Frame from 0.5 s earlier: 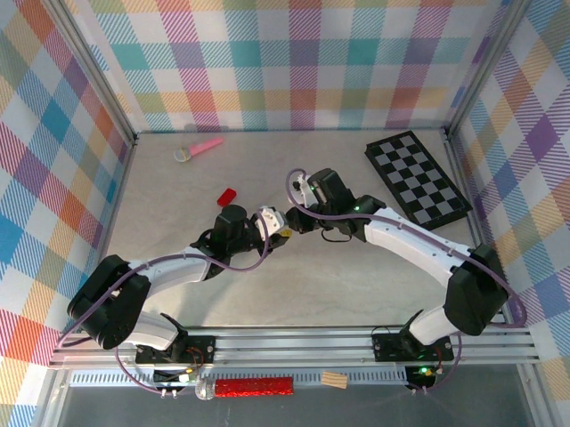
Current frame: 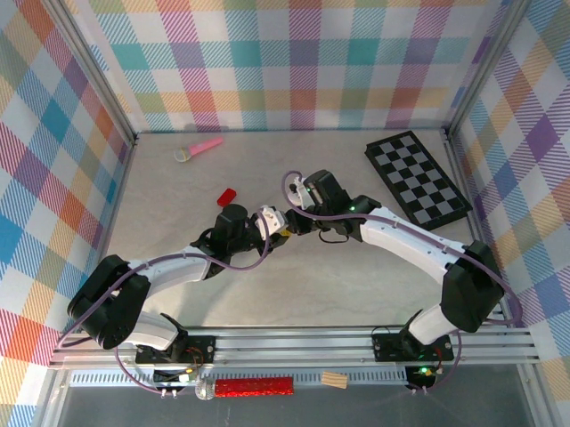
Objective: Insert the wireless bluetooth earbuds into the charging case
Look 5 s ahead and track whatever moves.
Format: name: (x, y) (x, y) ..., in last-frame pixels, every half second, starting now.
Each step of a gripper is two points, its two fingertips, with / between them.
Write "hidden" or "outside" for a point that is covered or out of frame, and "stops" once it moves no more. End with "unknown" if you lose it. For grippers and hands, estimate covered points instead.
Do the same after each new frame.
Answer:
robot's left gripper: (288, 227)/(290, 231) (288, 226)/(291, 231) (288, 226)/(291, 230) (287, 224)/(290, 229) (290, 223)/(292, 228) (289, 221)/(292, 226) (288, 220)/(291, 224) (286, 218)/(289, 223) (285, 221)/(287, 226) (277, 229)/(281, 233) (277, 235)/(281, 238)
robot's right gripper: (285, 222)/(291, 220) (282, 221)/(291, 219) (284, 219)/(289, 218) (287, 217)/(290, 217) (289, 218)/(295, 220) (291, 217)/(300, 218) (281, 187)/(296, 186) (281, 202)/(293, 199) (289, 209)/(301, 205) (300, 218)/(319, 207) (299, 233)/(318, 221)

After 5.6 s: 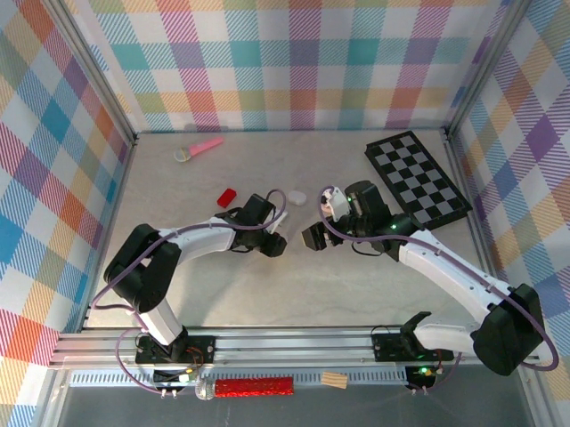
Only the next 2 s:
robot's left gripper: (274, 243)/(282, 248) (268, 237)/(284, 246) (240, 206)/(267, 216) (194, 217)/(225, 222) (181, 218)/(211, 217)
robot's right gripper: (304, 234)/(325, 221) (306, 232)/(330, 218) (331, 216)/(360, 206) (369, 208)/(400, 206) (381, 207)/(411, 209)

